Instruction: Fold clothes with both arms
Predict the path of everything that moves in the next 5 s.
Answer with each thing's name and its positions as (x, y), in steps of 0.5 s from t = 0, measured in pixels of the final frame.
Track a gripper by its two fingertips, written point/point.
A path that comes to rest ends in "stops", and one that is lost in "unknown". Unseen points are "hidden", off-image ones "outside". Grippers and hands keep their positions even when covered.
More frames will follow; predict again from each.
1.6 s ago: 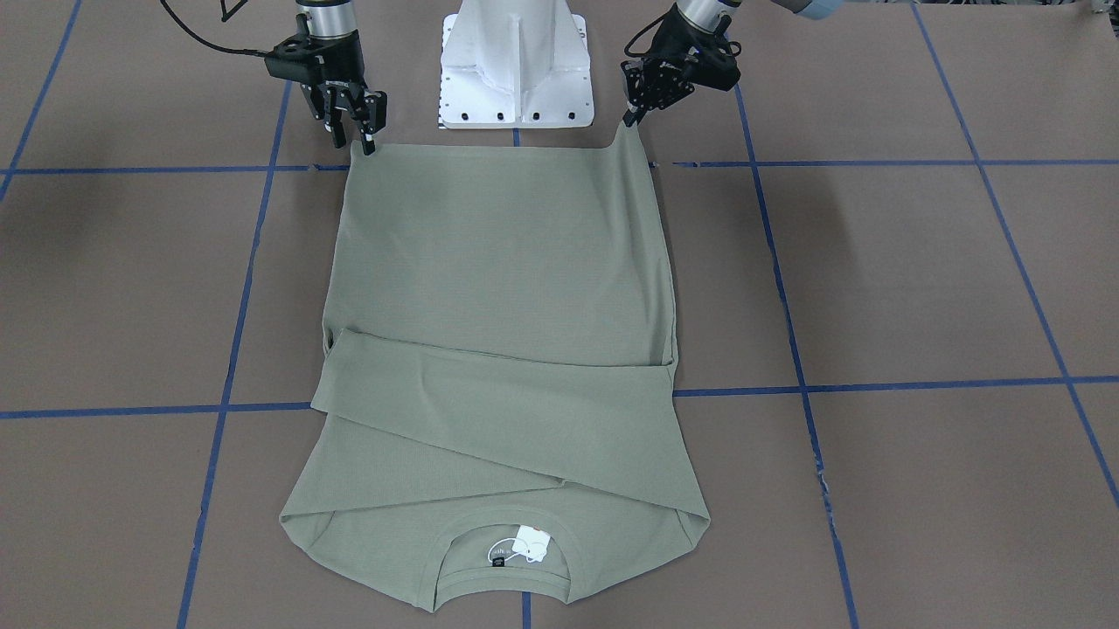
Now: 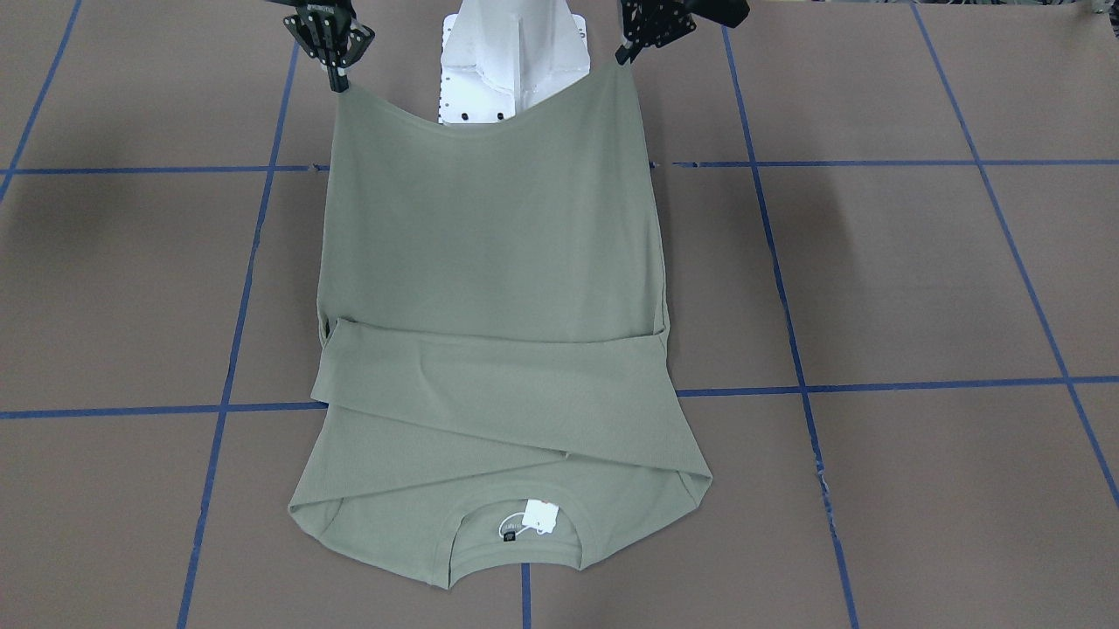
green shirt: (498, 346) (504, 327) (511, 308) (519, 335) (525, 355) (525, 356) (525, 356) (525, 356) (525, 356) (525, 356) (542, 360)
robot's left gripper: (622, 66)/(620, 66) outside (636, 123)/(633, 122) (702, 268)/(699, 268) (711, 362)/(708, 362) (713, 394)/(711, 394) (712, 396)/(709, 396) (719, 382)/(681, 379) (720, 300)/(660, 289) (695, 257)/(646, 248) (672, 248)/(645, 244)
robot's right gripper: (343, 95)/(342, 95) (334, 35)/(333, 35) (354, 128)/(353, 127) (353, 295)/(351, 294) (354, 400)/(353, 400) (334, 434)/(333, 434) (324, 442)/(322, 441) (354, 441)/(316, 434) (369, 424)/(299, 415) stops

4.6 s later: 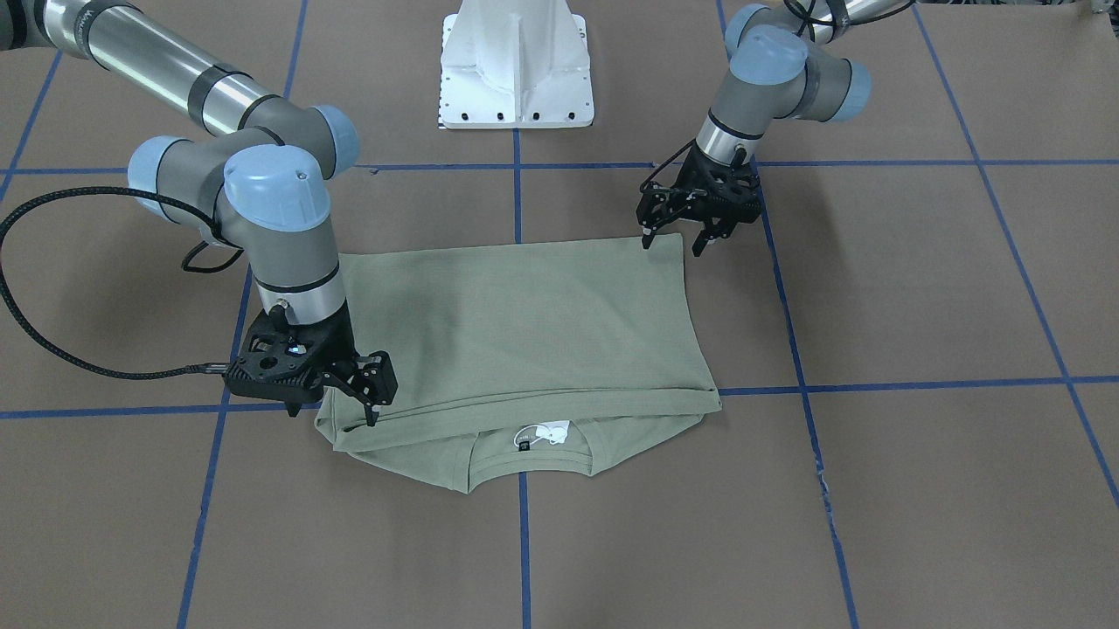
green shirt: (525, 356) (544, 360) (564, 364) (583, 368) (630, 411) (673, 453) stops
robot's left gripper: (694, 255)/(645, 247) (669, 248)/(647, 245) (672, 246)/(670, 246) (759, 318)/(756, 317) (835, 474)/(832, 474) (875, 558)/(868, 558) (906, 555)/(847, 543) (919, 528)/(839, 509) stops
robot's right gripper: (371, 422)/(300, 414) (371, 422)/(301, 413) (374, 420)/(304, 412) (379, 417)/(309, 409) (382, 415)/(312, 407) (390, 411)/(320, 403) (465, 411)/(396, 402) (543, 424)/(482, 415) (546, 419)/(495, 412) (543, 416)/(498, 410) (531, 417)/(511, 414)

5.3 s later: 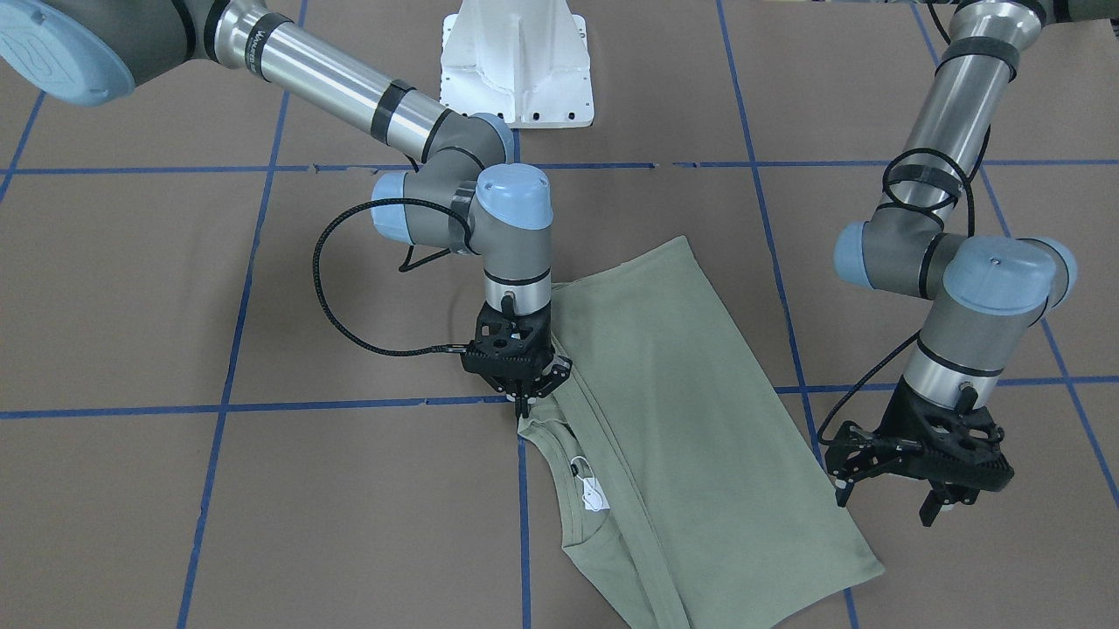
green shirt: (675, 453) (613, 423) (566, 399) (553, 391) (540, 383) (530, 376) stops
robot's left gripper: (919, 522)/(841, 503) (919, 518)/(841, 498) (918, 517)/(841, 497) (917, 517)/(840, 496) (914, 515)/(838, 495) (914, 514)/(838, 494) (915, 513)/(839, 493) (910, 511)/(835, 492) (905, 509)/(830, 490) stops
robot's right gripper: (524, 415)/(522, 415) (486, 367)/(484, 367) (435, 275)/(433, 275) (416, 266)/(414, 266) (407, 270)/(401, 270) (439, 260)/(392, 264) (498, 245)/(441, 257) (492, 234)/(452, 245) (487, 230)/(453, 239) (478, 231)/(460, 235) (458, 224)/(458, 224)

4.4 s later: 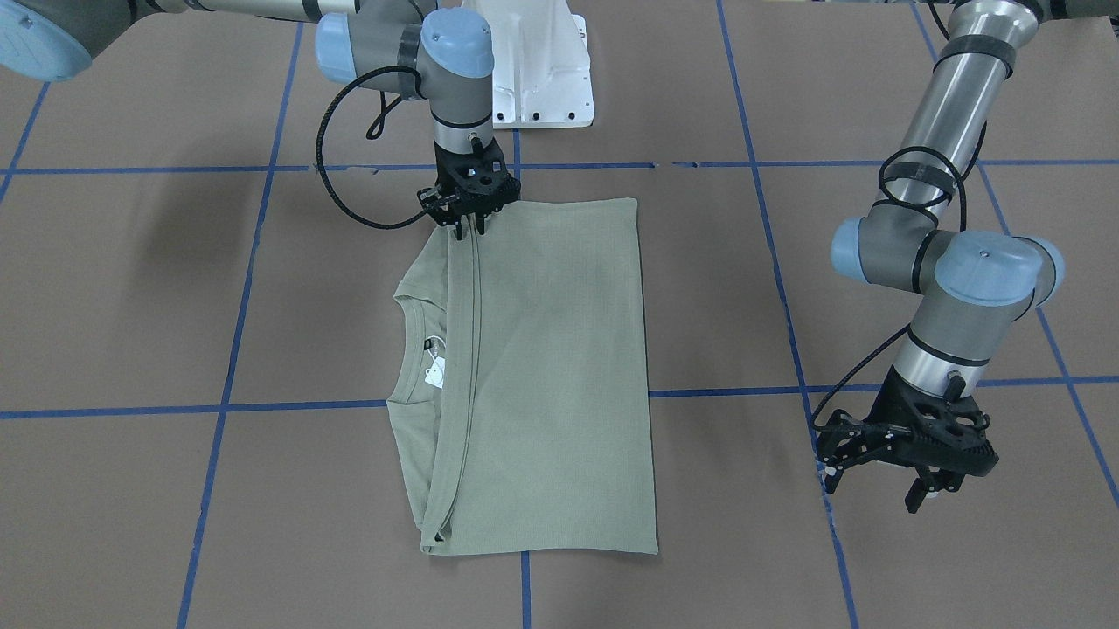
robot's left gripper: (905, 509)/(830, 490) (898, 507)/(824, 488) (891, 504)/(818, 485) (886, 502)/(814, 483) (874, 494)/(802, 475) (816, 397)/(753, 380) (714, 233)/(662, 221) (648, 197)/(611, 198) (625, 203)/(593, 206) stops
robot's right gripper: (481, 231)/(458, 237) (460, 224)/(459, 224) (428, 225)/(427, 225) (404, 212)/(402, 212) (446, 200)/(402, 203) (462, 189)/(406, 200) (441, 193)/(391, 201) stops

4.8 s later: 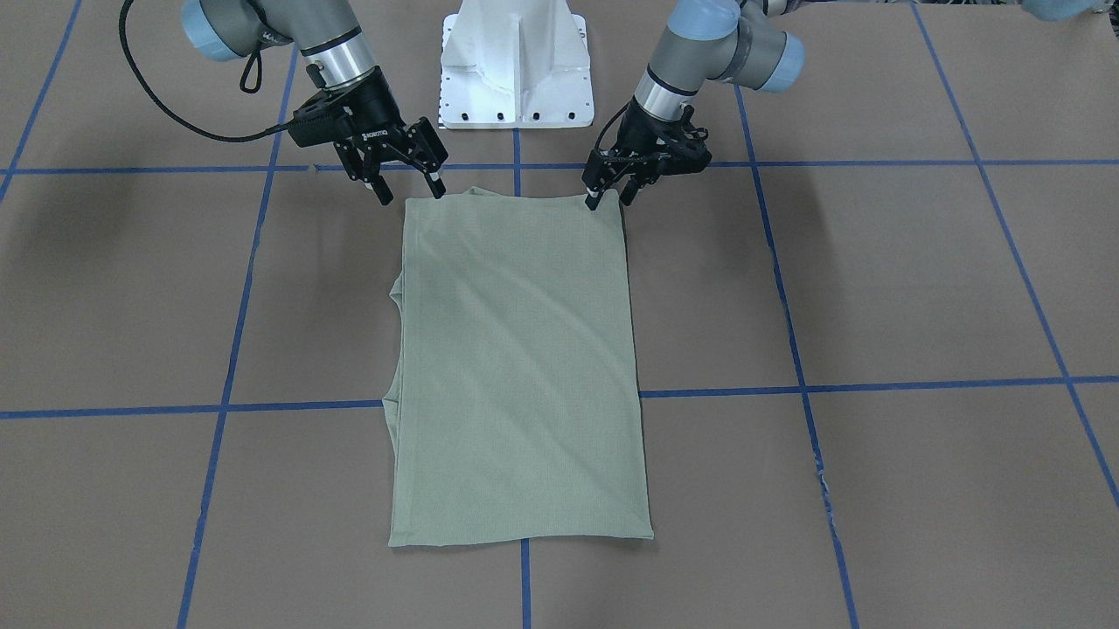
robot's left gripper: (622, 205)/(590, 208) (618, 204)/(589, 207) (599, 205)/(597, 206) (594, 199)/(592, 199) stops
robot's right gripper: (441, 199)/(392, 205) (440, 200)/(392, 205) (449, 215)/(407, 214) (458, 223)/(420, 212) (460, 209)/(420, 199) (462, 211)/(423, 200) (474, 216)/(435, 205) (476, 218)/(439, 208) (481, 223)/(447, 212) (477, 222)/(453, 214) (468, 221)/(460, 219)

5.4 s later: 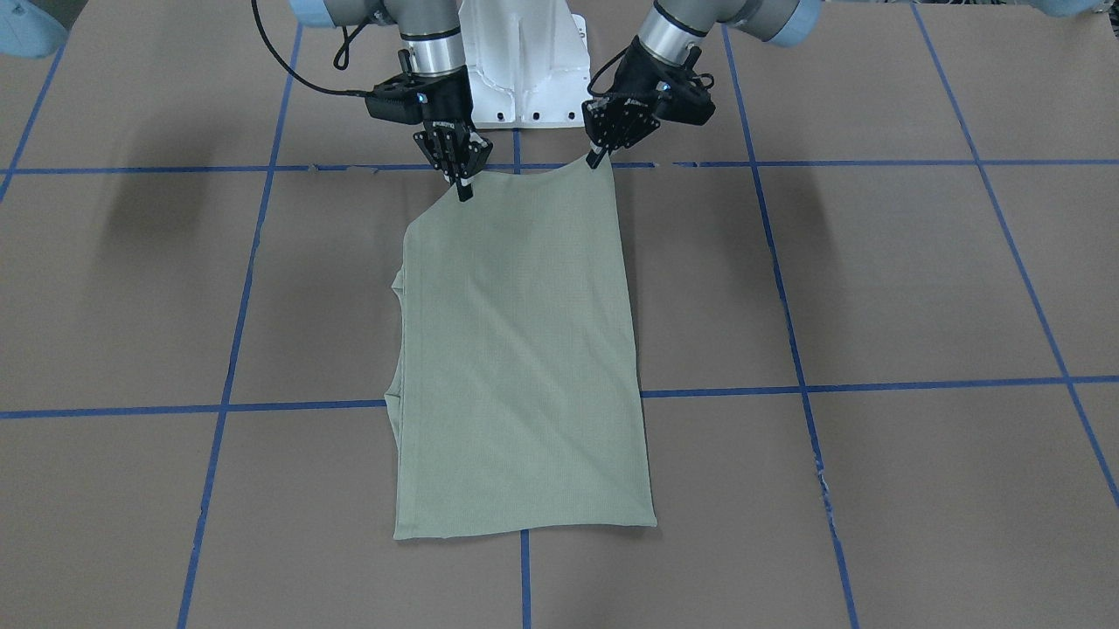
green shirt: (521, 355) (522, 307) (524, 282) (528, 316) (531, 342) (529, 350) stops
robot's left gripper: (593, 166)/(591, 166) (600, 93)/(598, 92) (595, 162)/(593, 162) (627, 281)/(625, 281) (645, 354)/(642, 355) (636, 370)/(633, 370) (630, 386)/(627, 386) (658, 391)/(627, 390) (711, 384)/(645, 374) stops
robot's right gripper: (466, 199)/(462, 198) (454, 107)/(449, 106) (458, 163)/(454, 162) (480, 278)/(475, 276) (477, 338)/(472, 336) (470, 360)/(465, 358) (458, 376)/(449, 372) (471, 383)/(426, 368) (502, 357)/(441, 341) (493, 366)/(433, 351) (433, 418)/(368, 404)

